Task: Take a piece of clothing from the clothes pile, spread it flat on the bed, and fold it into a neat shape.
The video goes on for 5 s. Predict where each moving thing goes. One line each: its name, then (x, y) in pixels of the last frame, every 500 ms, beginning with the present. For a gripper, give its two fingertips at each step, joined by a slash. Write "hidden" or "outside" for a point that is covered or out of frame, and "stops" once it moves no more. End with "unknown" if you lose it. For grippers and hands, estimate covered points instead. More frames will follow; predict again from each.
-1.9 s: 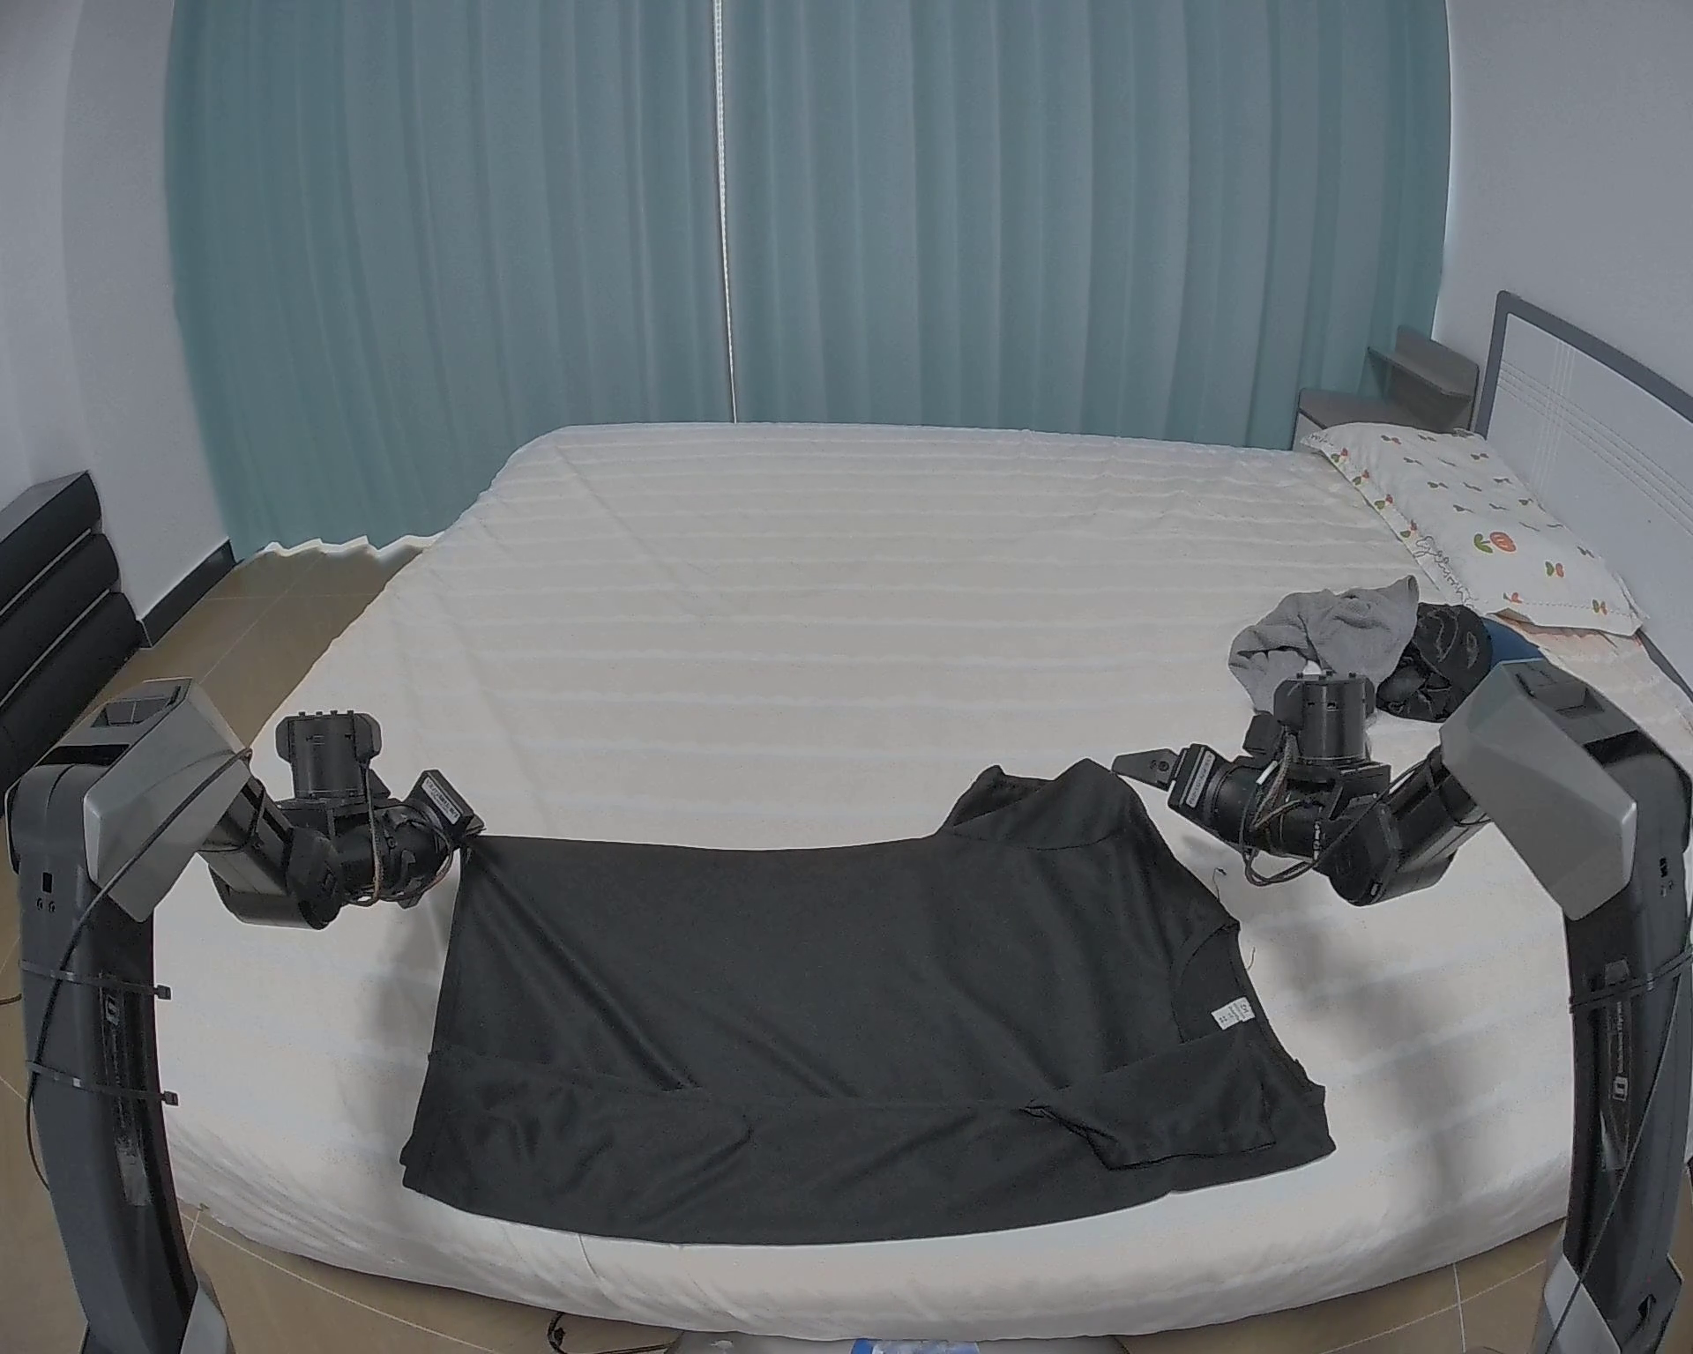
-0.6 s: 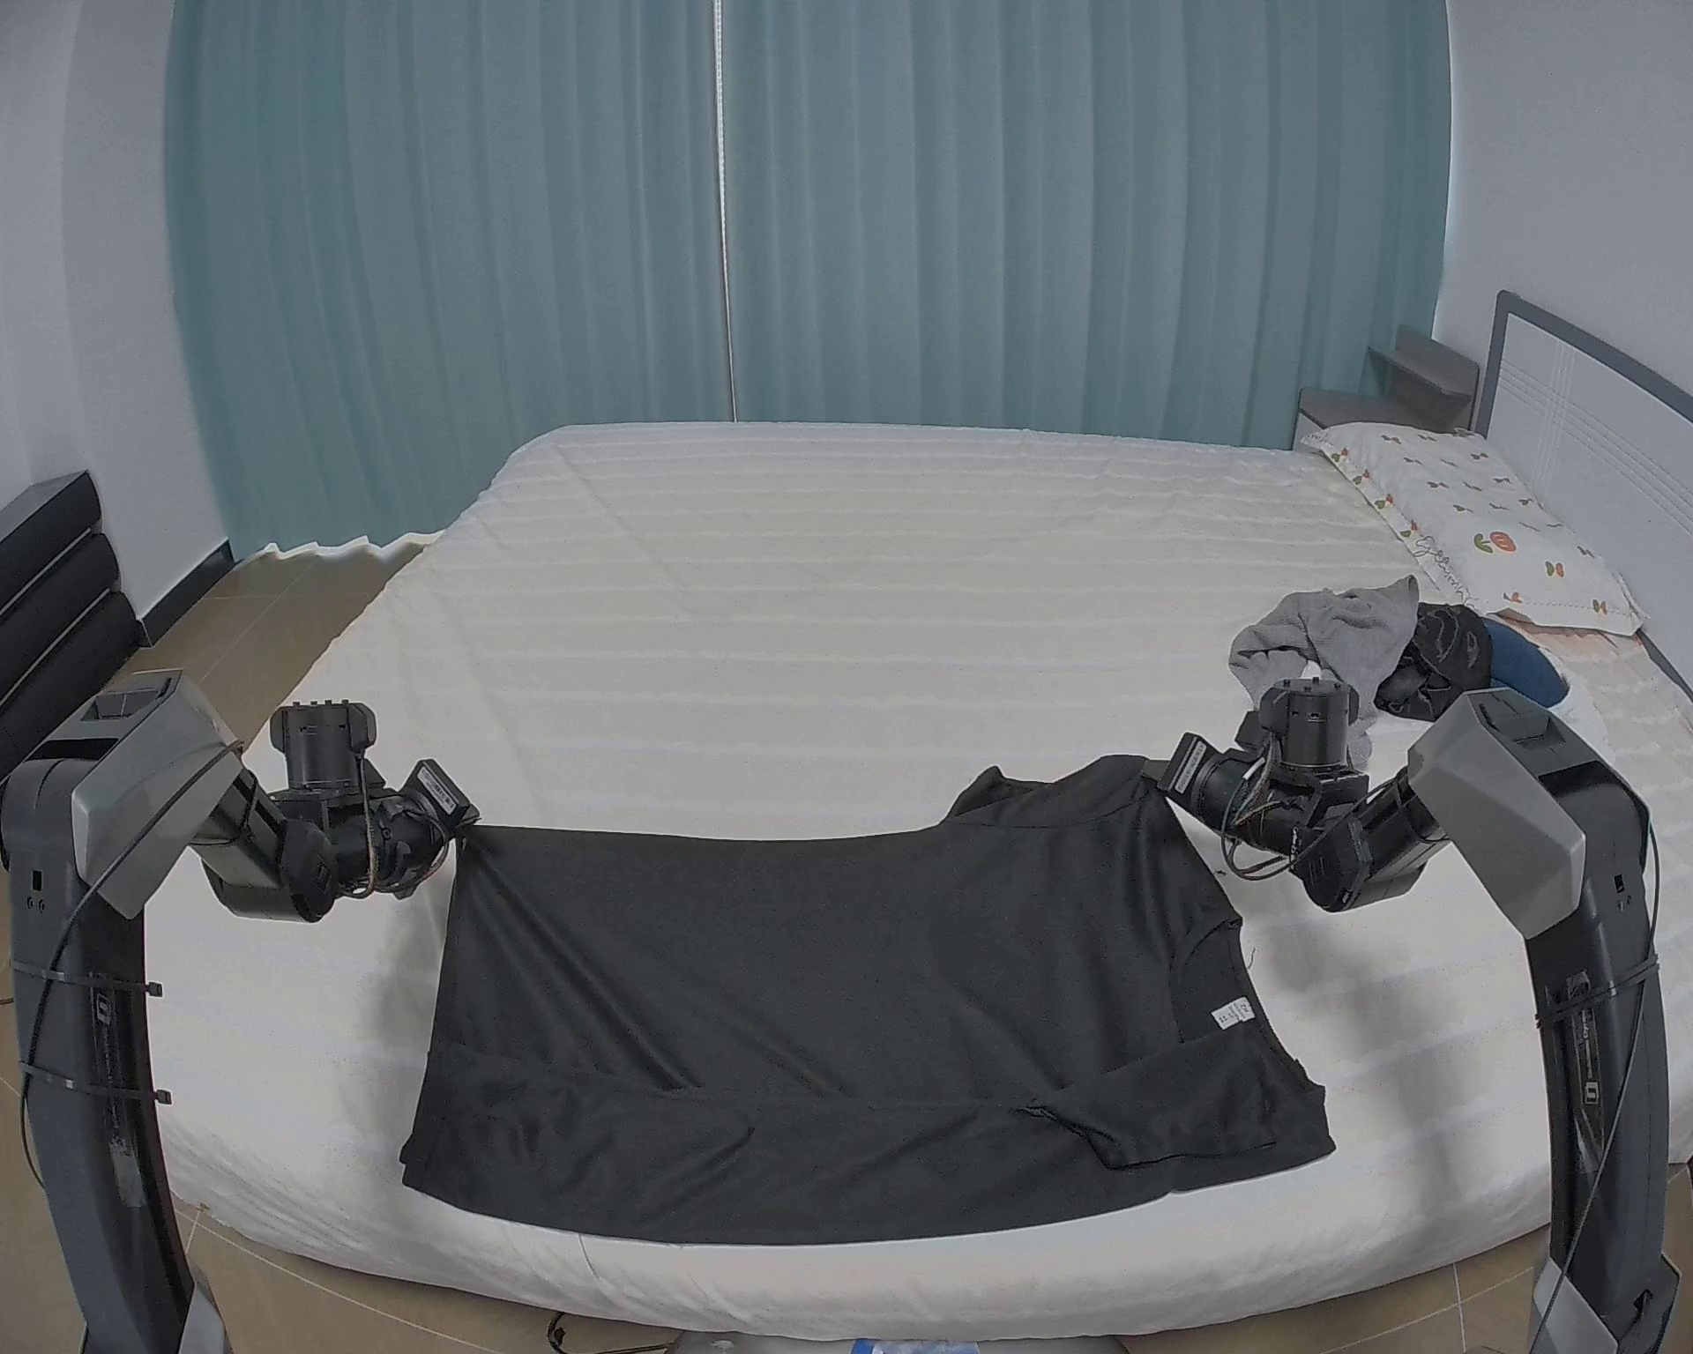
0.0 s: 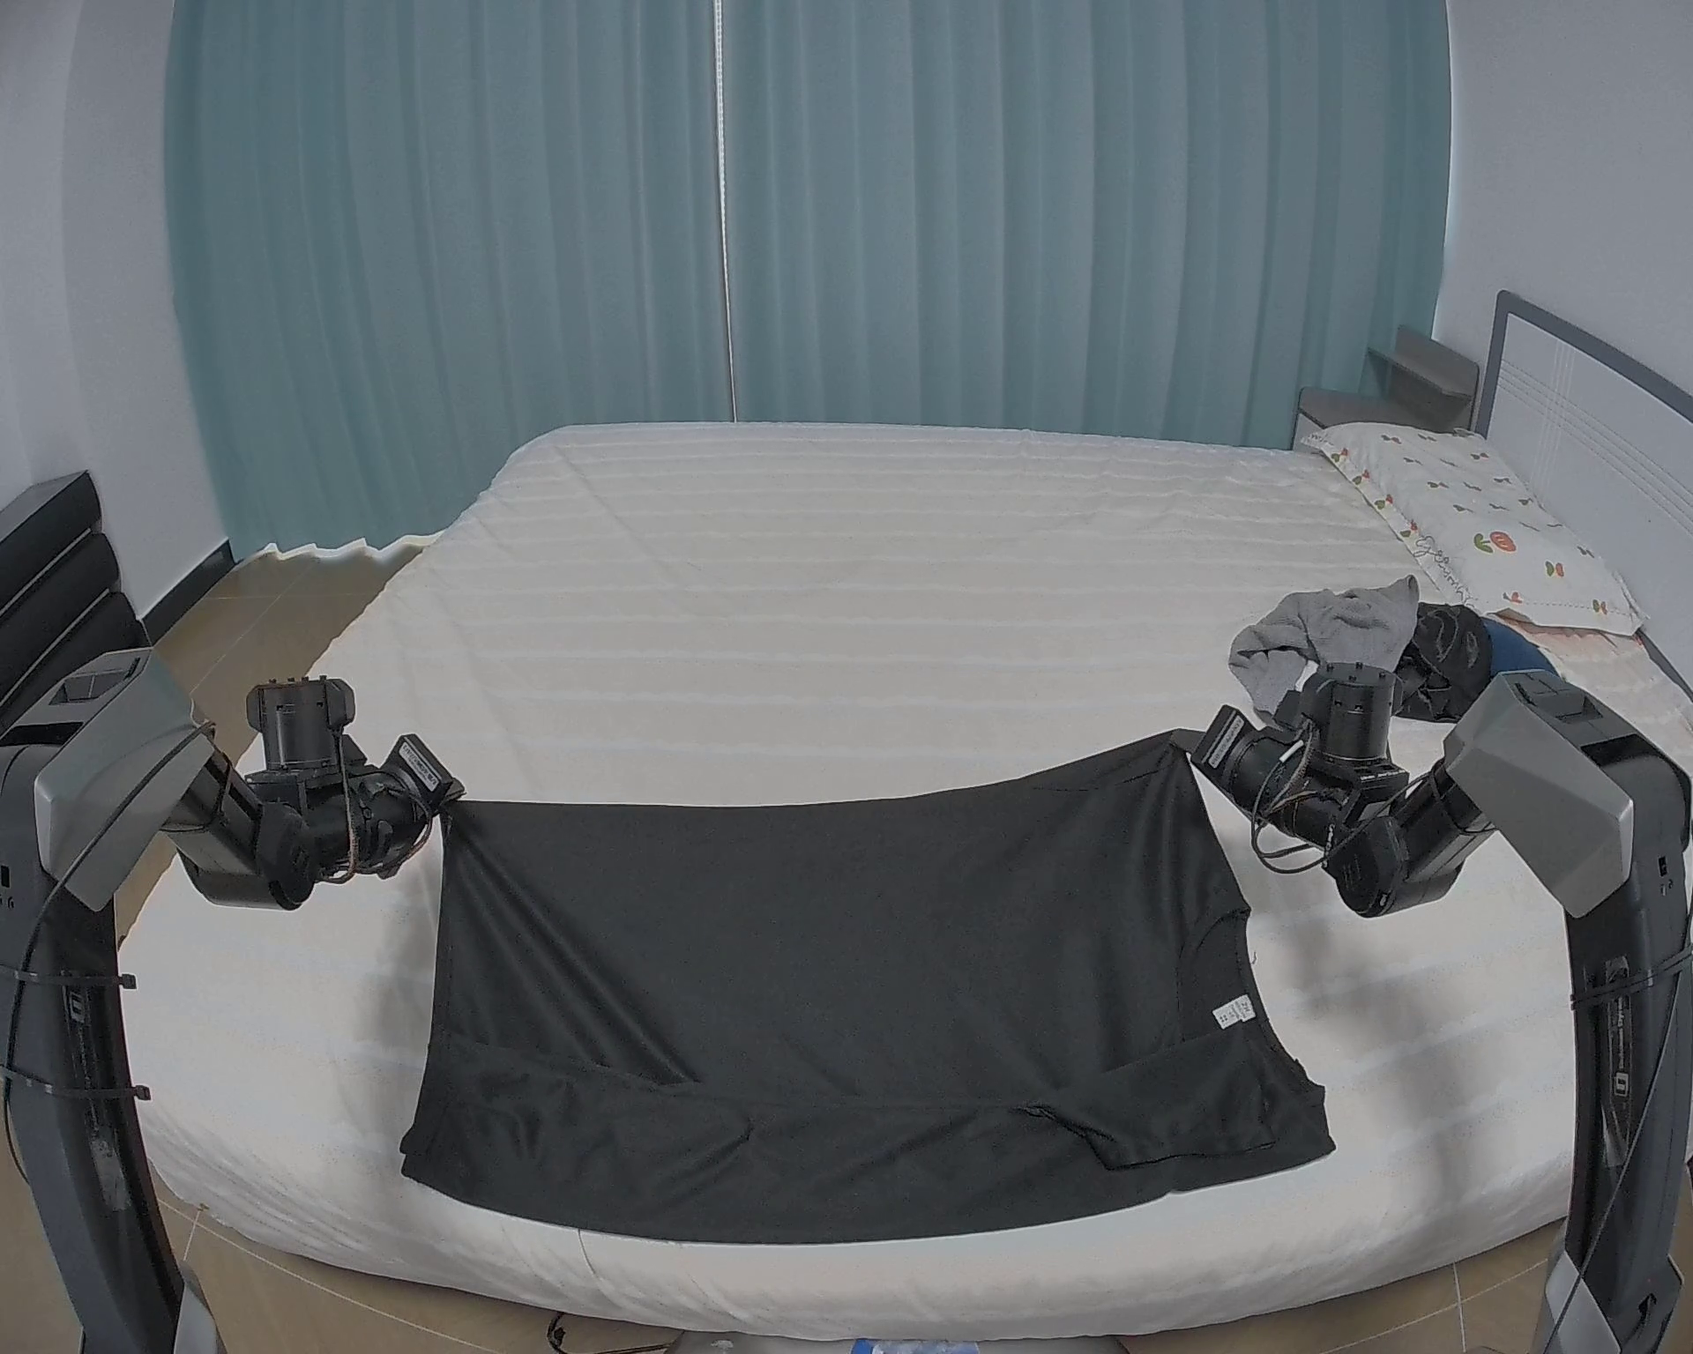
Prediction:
black T-shirt: (860, 1002) (862, 995) (862, 1001) (860, 1009) (862, 1031) (867, 1060) (870, 1076) stops
robot's left gripper: (454, 794)/(458, 788) (462, 802)/(466, 796) (459, 793)/(462, 788) (456, 810)/(460, 805) (450, 852)/(454, 848) (440, 921)/(445, 917) (440, 1001)/(445, 999) (435, 1013)/(441, 1011) (417, 1043)/(467, 1026) (400, 1015)/(476, 965) (416, 954)/(485, 889)
robot's right gripper: (1189, 721)/(1192, 724) (1212, 711)/(1215, 714) (1207, 728)/(1210, 731) (1204, 751)/(1207, 754) (1212, 812)/(1215, 815) (1234, 888)/(1238, 891) (1253, 959)/(1257, 960) (1267, 991)/(1270, 992) (1255, 1007)/(1267, 1011) (1236, 895)/(1287, 948) (1218, 867)/(1261, 935)

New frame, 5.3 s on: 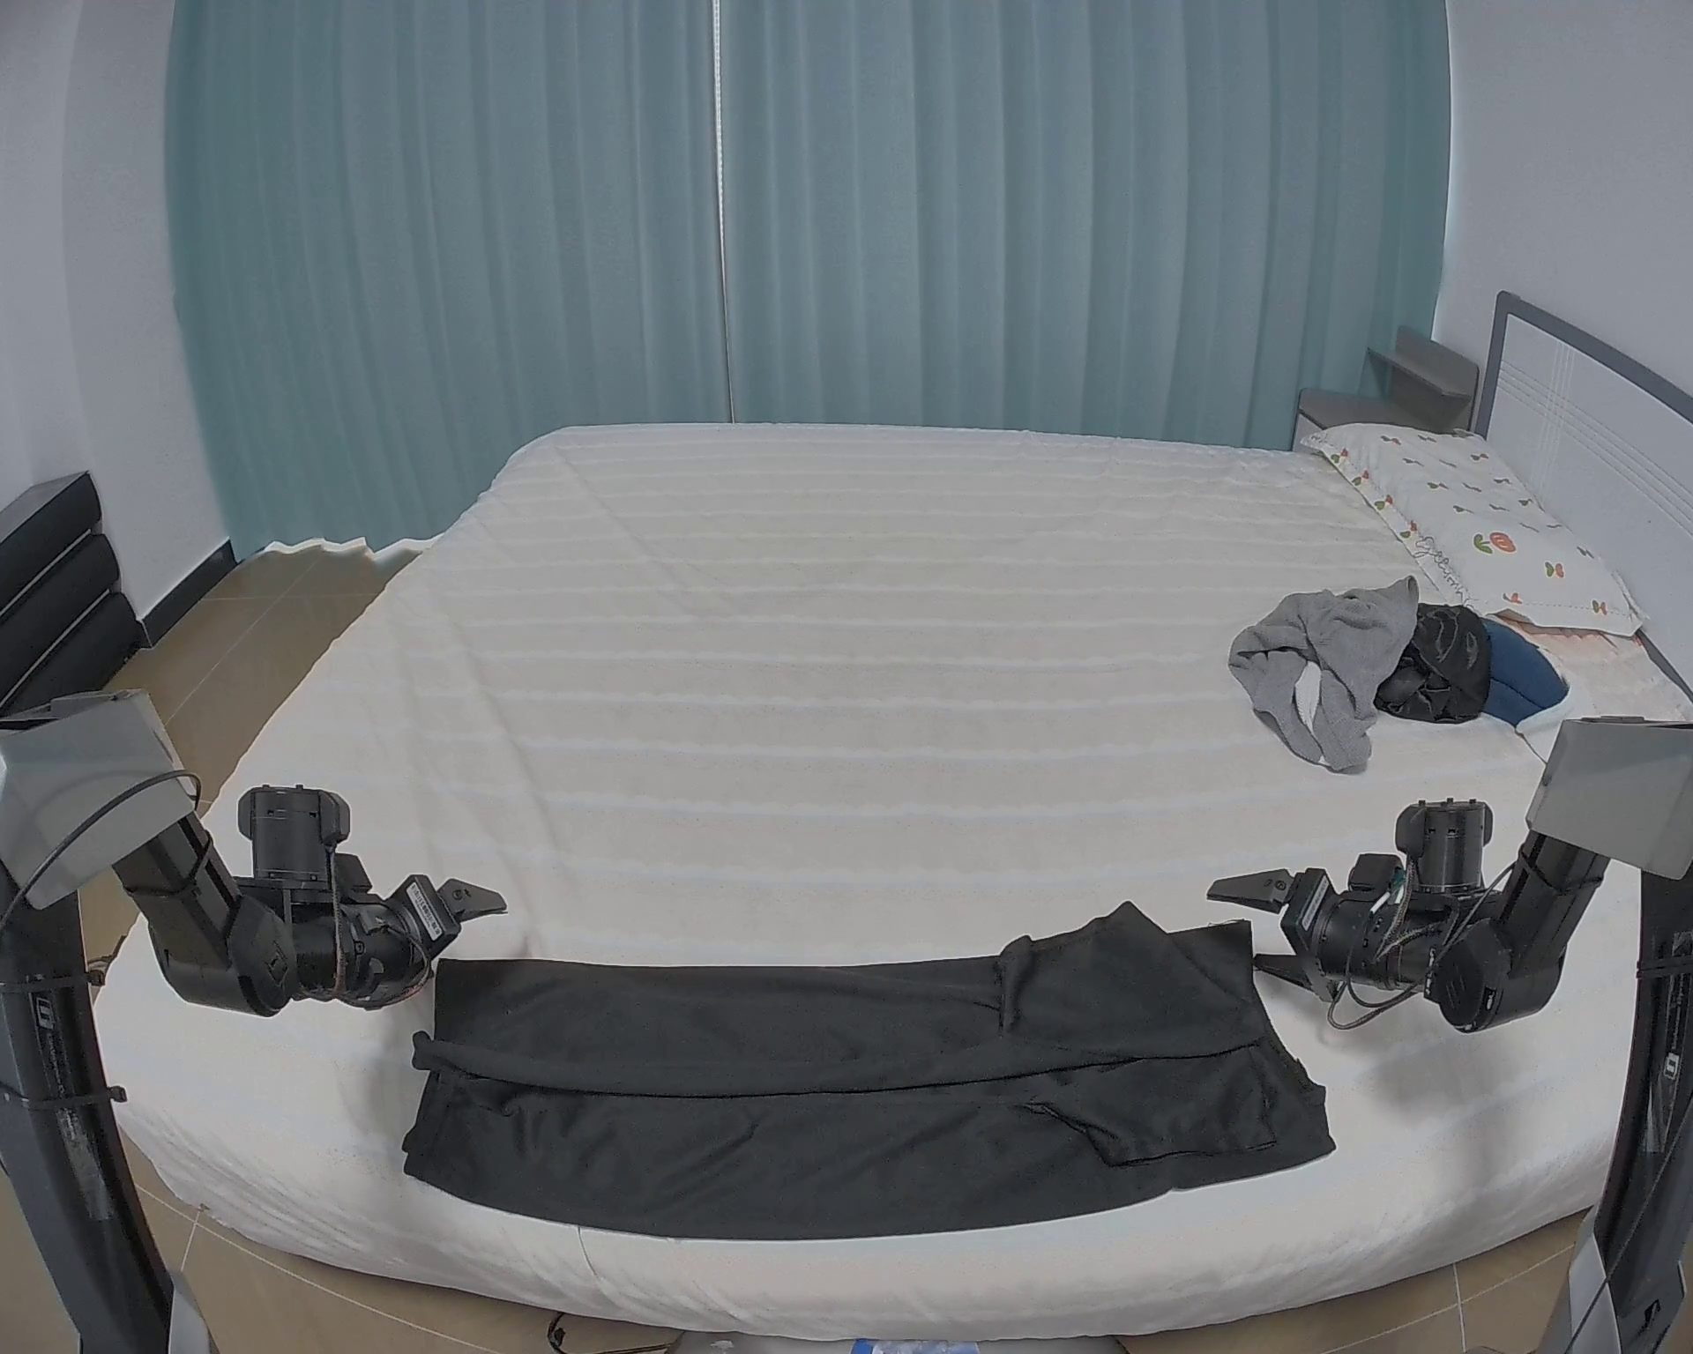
black T-shirt: (870, 1084) (870, 1084) (868, 1082) (868, 1081) (870, 1075) (877, 1065) (882, 1057) (884, 1054) (883, 1033) (881, 1010) (880, 987)
robot's left gripper: (431, 971)/(500, 908) (445, 948)/(449, 945) (437, 935)/(441, 931) (438, 938)/(441, 933) (438, 938)/(441, 934) (440, 910)/(443, 906) (454, 919)/(463, 906) (421, 959)/(478, 882) (413, 968)/(471, 890) (419, 976)/(478, 898) (438, 954)/(493, 868)
robot's right gripper: (1217, 881)/(1261, 949) (1218, 875)/(1265, 941) (1213, 877)/(1253, 932) (1234, 898)/(1237, 902) (1254, 870)/(1257, 873) (1263, 852)/(1265, 856) (1257, 848)/(1270, 871) (1261, 814)/(1293, 895) (1265, 833)/(1296, 915) (1235, 843)/(1270, 926) (1224, 849)/(1260, 931)

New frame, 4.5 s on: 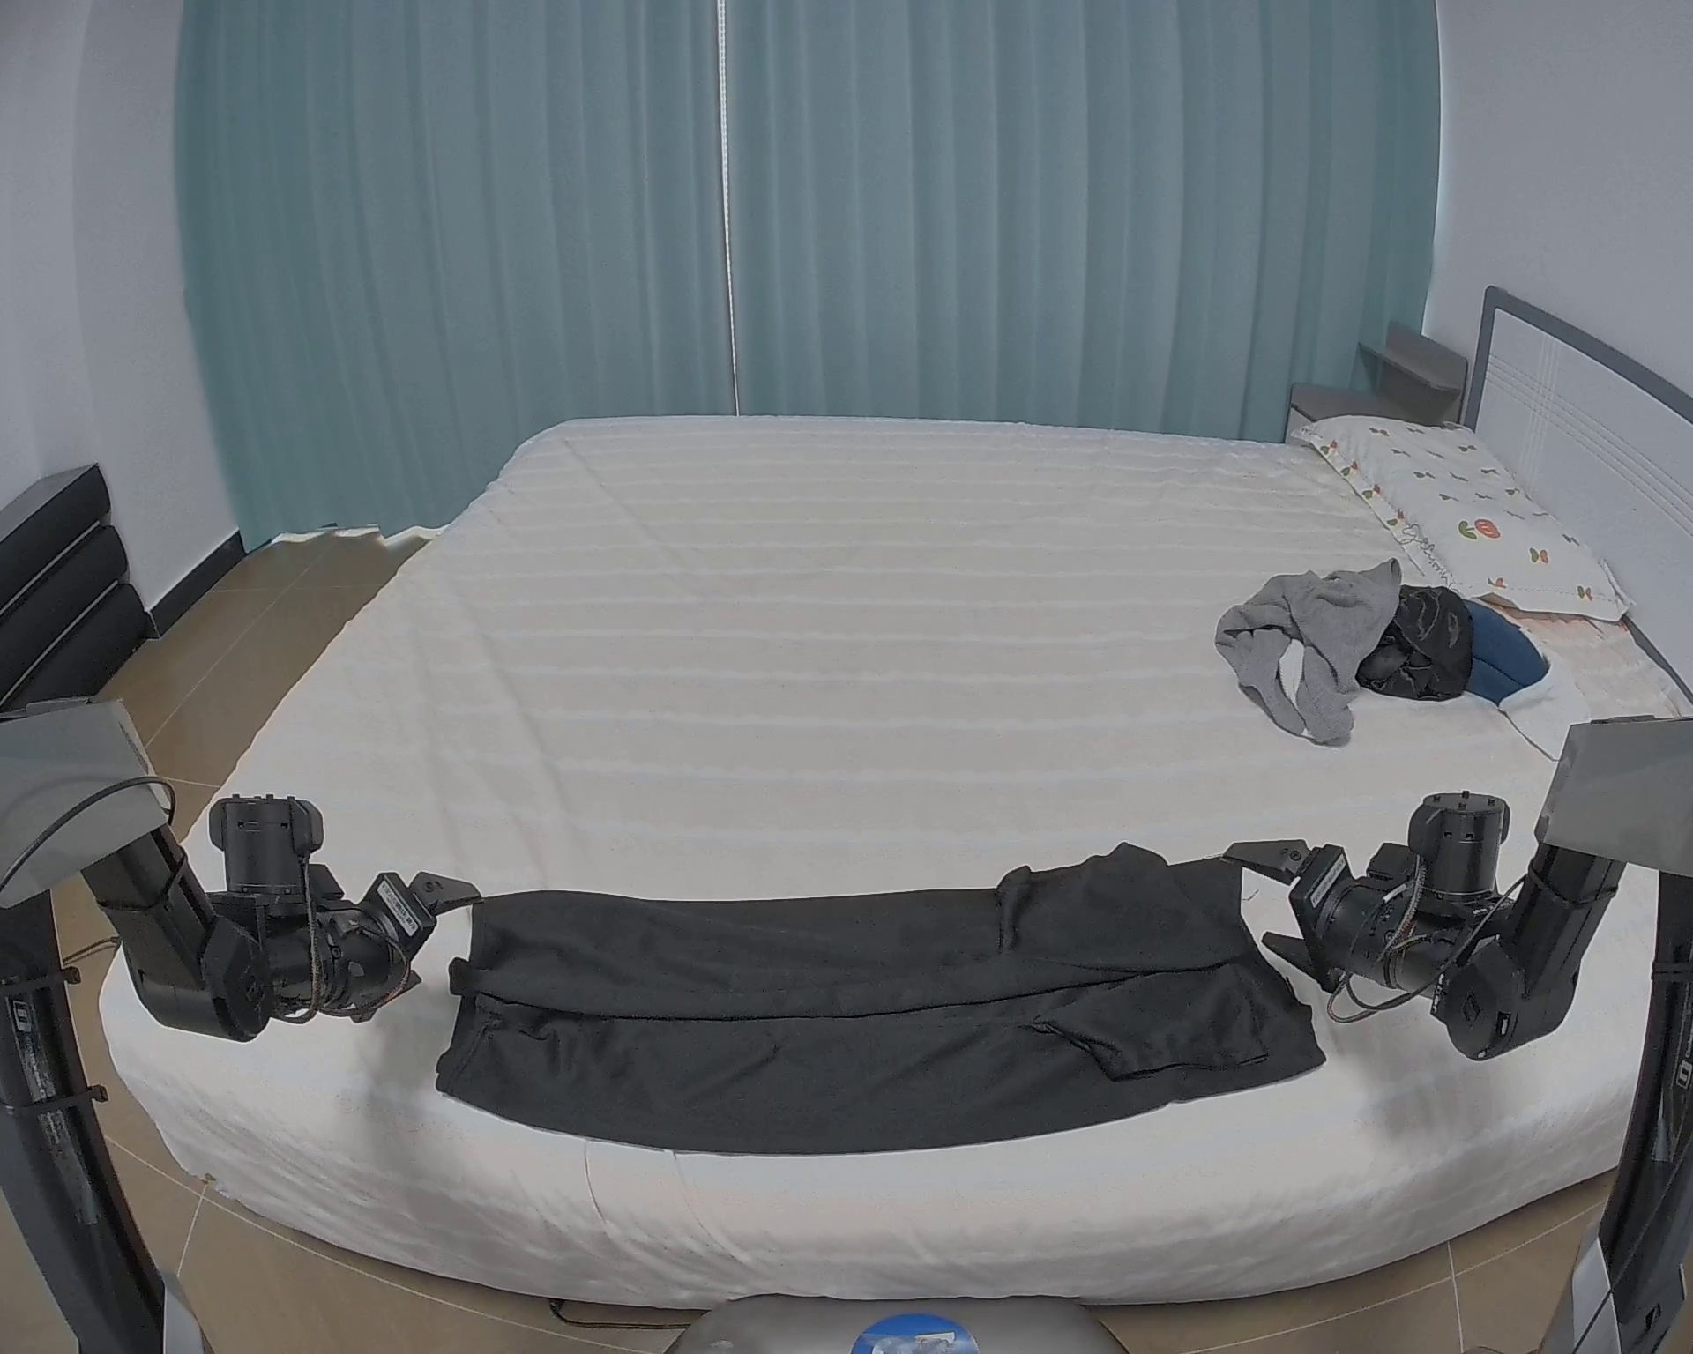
black T-shirt: (881, 1010) (880, 986) (878, 963) stops
robot's left gripper: (421, 977)/(480, 899) (441, 952)/(495, 864) (521, 967)/(586, 883) (540, 954)/(610, 877) (475, 940)/(540, 860) (433, 912)/(491, 827) (449, 926)/(508, 846) (455, 940)/(513, 866) (472, 898)/(476, 893) (467, 863)/(470, 858) (466, 860)/(470, 856)
robot's right gripper: (1233, 844)/(1269, 926) (1223, 850)/(1260, 932) (1221, 851)/(1258, 933) (1220, 852)/(1256, 934) (1219, 854)/(1256, 935) (1223, 853)/(1259, 935) (1226, 848)/(1262, 930) (1223, 825)/(1260, 909) (1186, 833)/(1234, 920) (1159, 827)/(1208, 918) (1173, 841)/(1208, 903)

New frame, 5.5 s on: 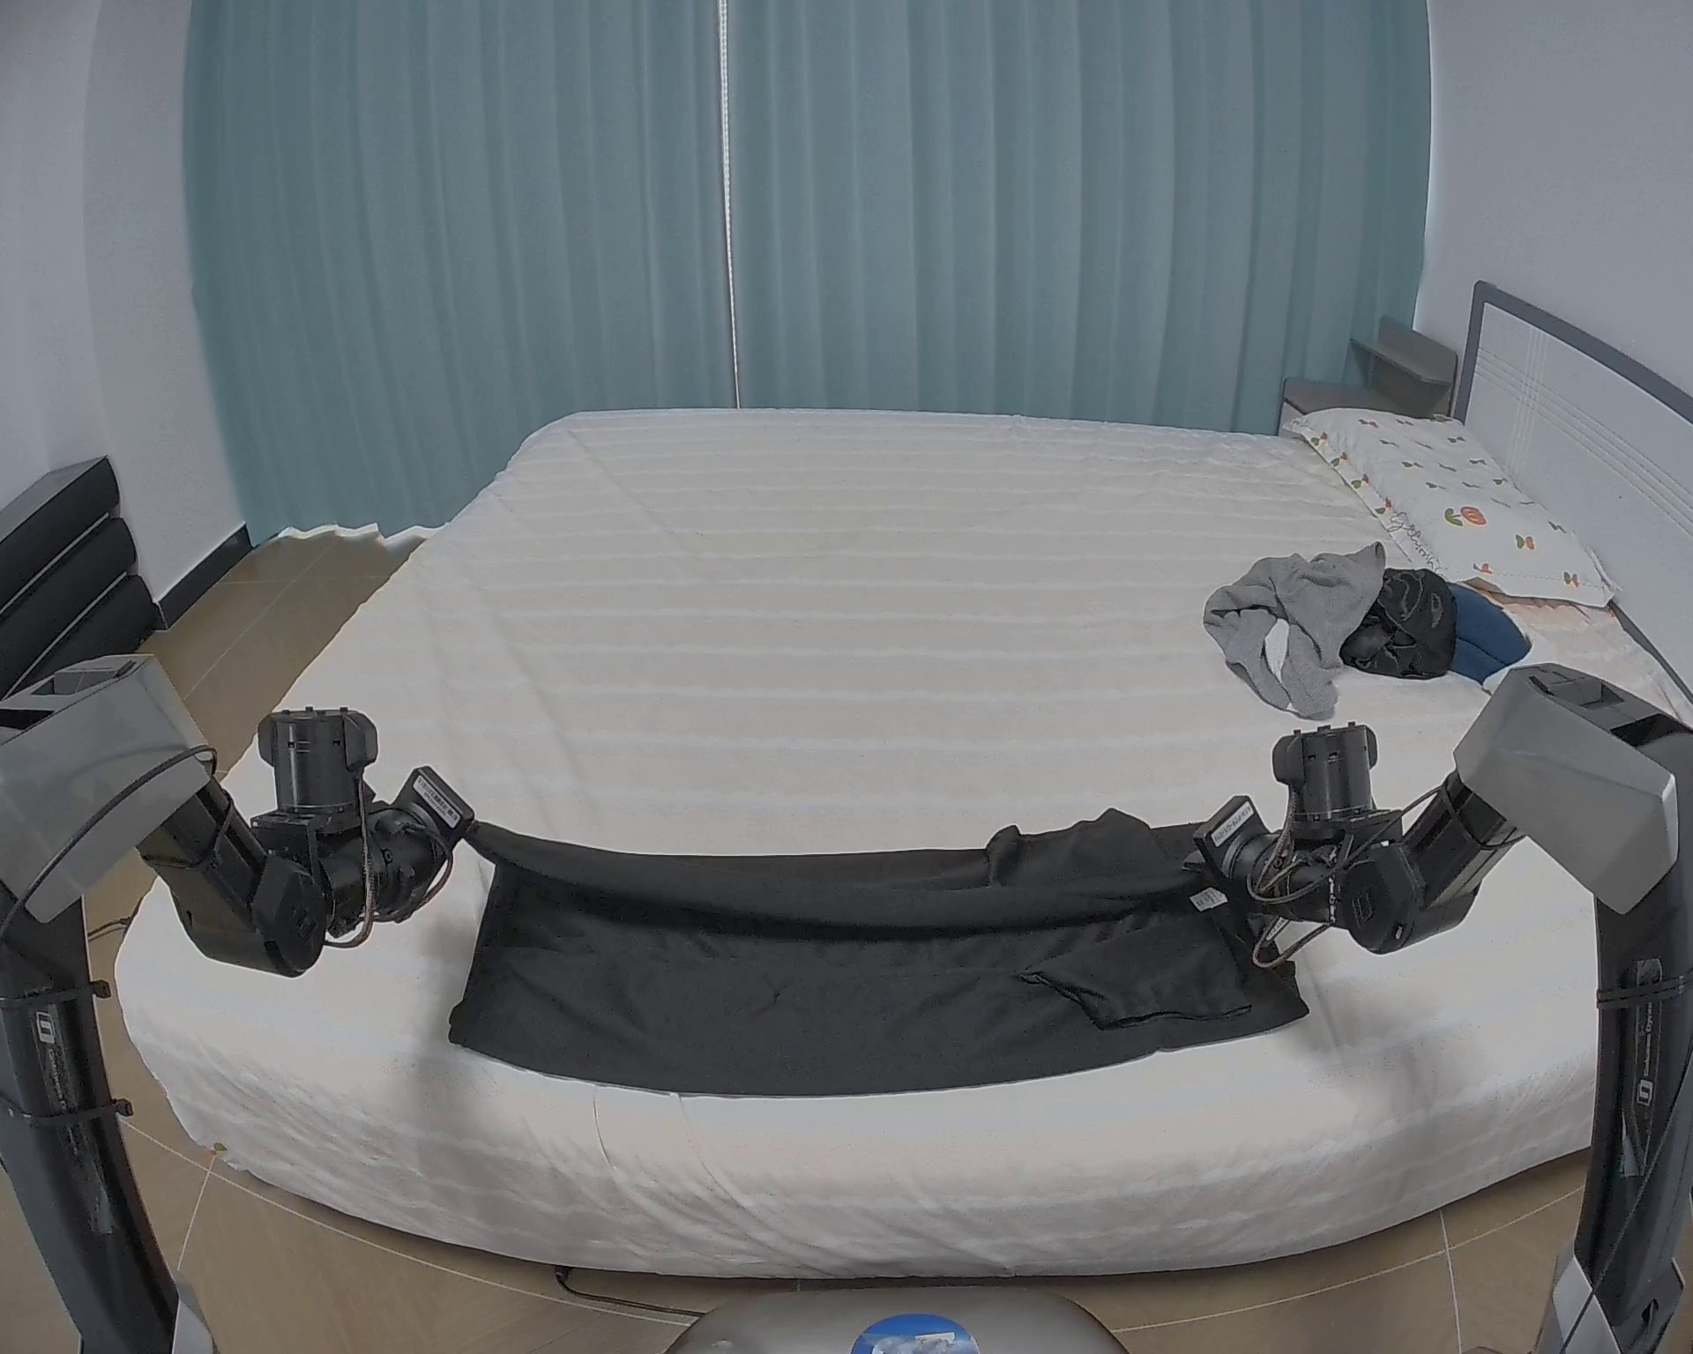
black T-shirt: (873, 960) (866, 935) (870, 952) (875, 959) (876, 960) (877, 977) (881, 1029) (884, 1057) stops
robot's left gripper: (465, 818)/(469, 813) (462, 719)/(465, 714) (465, 840)/(469, 836) (480, 923)/(485, 919) (444, 944)/(516, 880) (426, 906)/(482, 822) (437, 905)/(492, 821) (465, 909)/(530, 833) (465, 949)/(533, 893) (478, 920)/(482, 916) (473, 923)/(478, 919)
robot's right gripper: (1195, 844)/(1198, 849) (1213, 702)/(1216, 708) (1210, 829)/(1214, 833) (1208, 903)/(1212, 907) (1179, 825)/(1238, 902) (1233, 759)/(1257, 862) (1235, 776)/(1259, 878) (1231, 795)/(1256, 897) (1224, 808)/(1253, 906) (1224, 816)/(1256, 911) (1219, 840)/(1263, 924)

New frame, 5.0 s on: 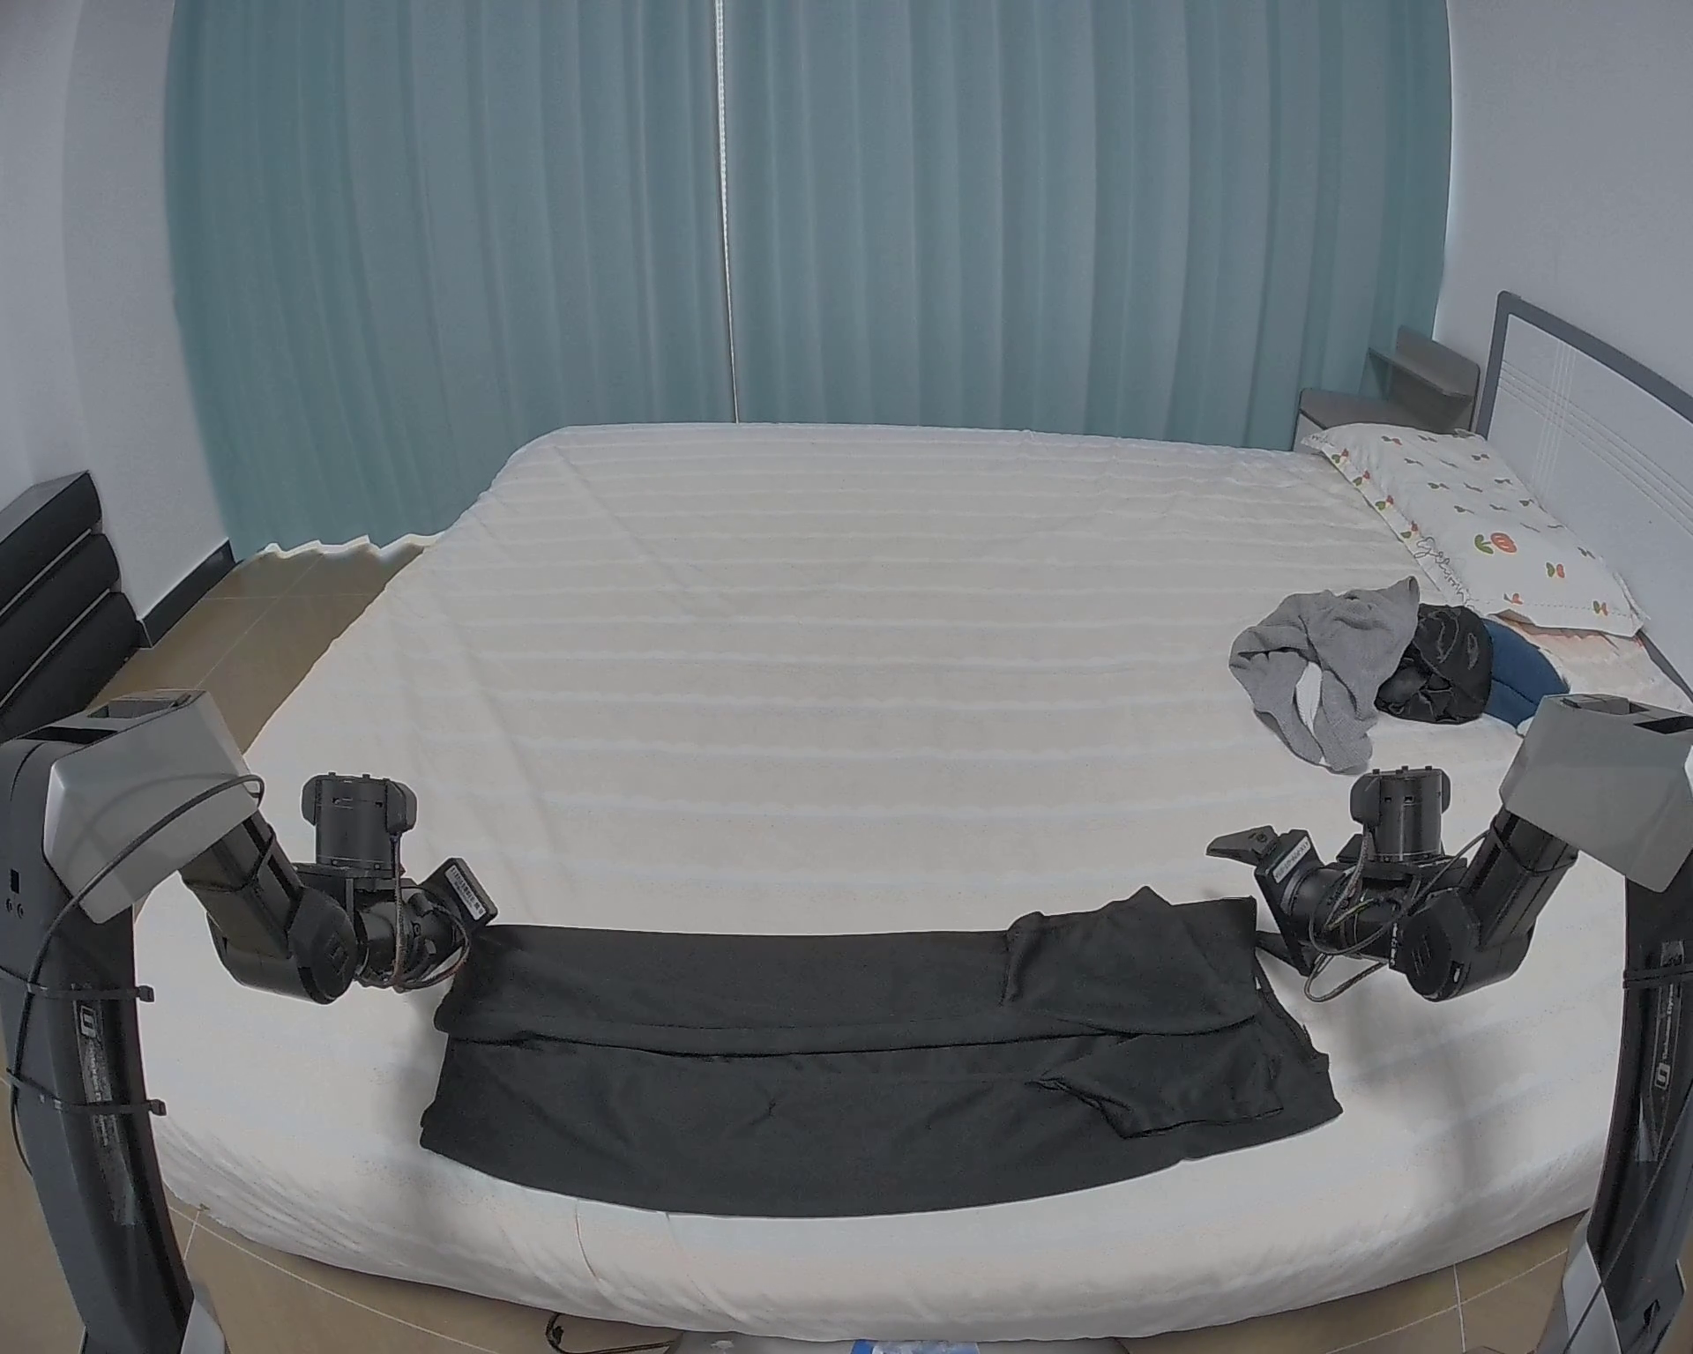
black T-shirt: (884, 1058) (884, 1058) (884, 1058) (882, 1056) (881, 1037) (881, 997) stops
robot's left gripper: (473, 923)/(478, 919) (476, 927)/(480, 923) (477, 933)/(484, 928) (439, 950)/(506, 875) (436, 969)/(492, 877) (447, 988)/(499, 892) stops
robot's right gripper: (1219, 840)/(1263, 924) (1235, 894)/(1240, 901) (1240, 878)/(1244, 884) (1244, 803)/(1284, 891) (1213, 853)/(1256, 950) (1151, 935)/(1199, 1036) (1139, 956)/(1191, 1053) (1152, 1001)/(1172, 1034) (1165, 1023)/(1168, 1027) (1172, 1043)/(1175, 1047) (1155, 1005)/(1219, 1078)

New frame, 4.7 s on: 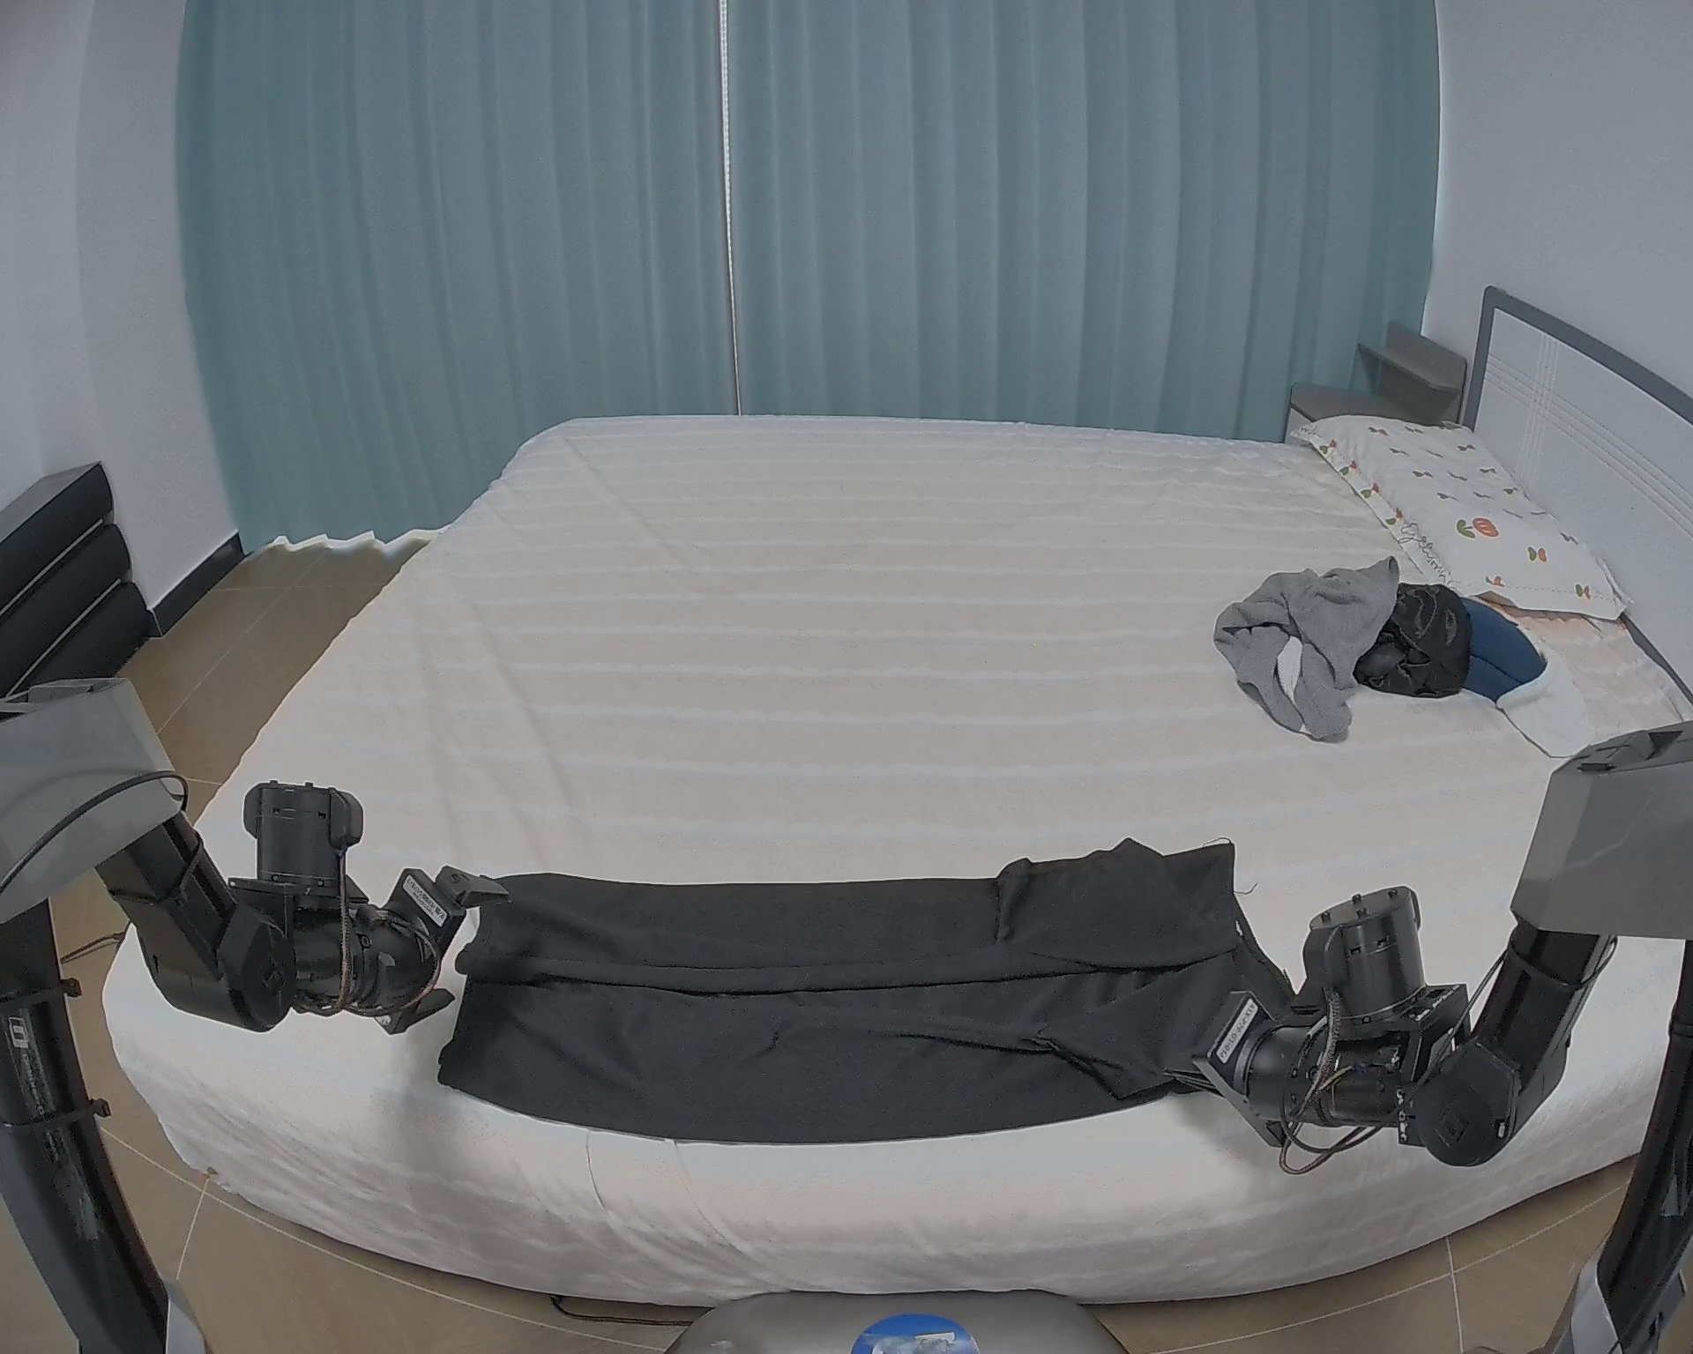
black T-shirt: (881, 997) (881, 997) (881, 997) (881, 997) (881, 997) (881, 1013) (881, 1031) stops
robot's left gripper: (449, 993)/(502, 898) (449, 993)/(502, 898) (449, 993)/(502, 898) (450, 992)/(502, 897) (448, 992)/(500, 897) (441, 985)/(491, 889) (446, 911)/(495, 816) (456, 922)/(516, 845) (477, 906)/(480, 902) (460, 923)/(499, 879) (464, 937)/(531, 874)
robot's right gripper: (1173, 1053)/(1179, 1059) (1190, 967)/(1255, 1047) (1183, 964)/(1239, 1052) (1170, 970)/(1228, 1057) (1211, 955)/(1272, 1038) (1266, 888)/(1316, 979) (1282, 870)/(1320, 967) stops

